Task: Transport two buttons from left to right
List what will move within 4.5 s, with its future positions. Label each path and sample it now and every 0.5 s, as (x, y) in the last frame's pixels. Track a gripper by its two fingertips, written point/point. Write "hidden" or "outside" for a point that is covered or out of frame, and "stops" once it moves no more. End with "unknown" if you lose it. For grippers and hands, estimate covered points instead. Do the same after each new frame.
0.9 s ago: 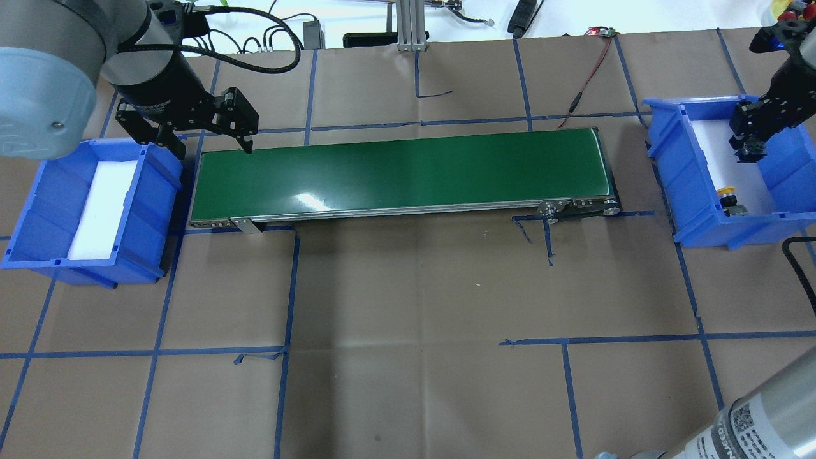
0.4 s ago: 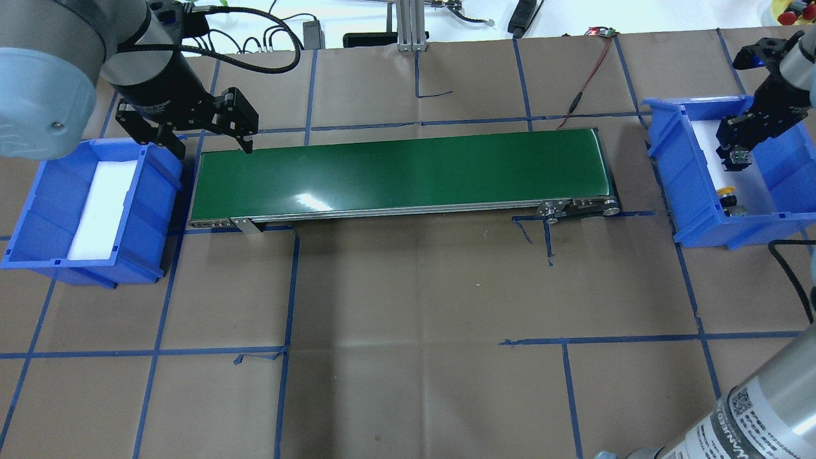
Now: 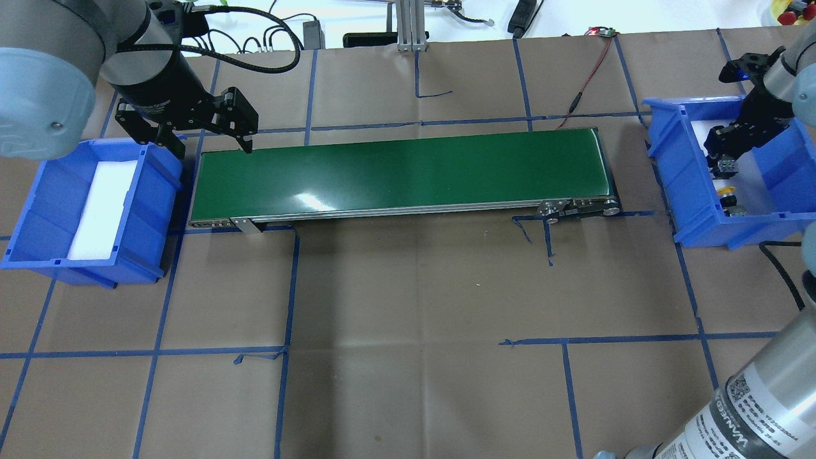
robot's right gripper: (710, 163)/(728, 159) (698, 158)/(727, 153) (709, 138)/(752, 130) (717, 102)/(771, 104) (639, 78)/(699, 84) (583, 102)/(647, 109) (565, 131)/(632, 135) stops

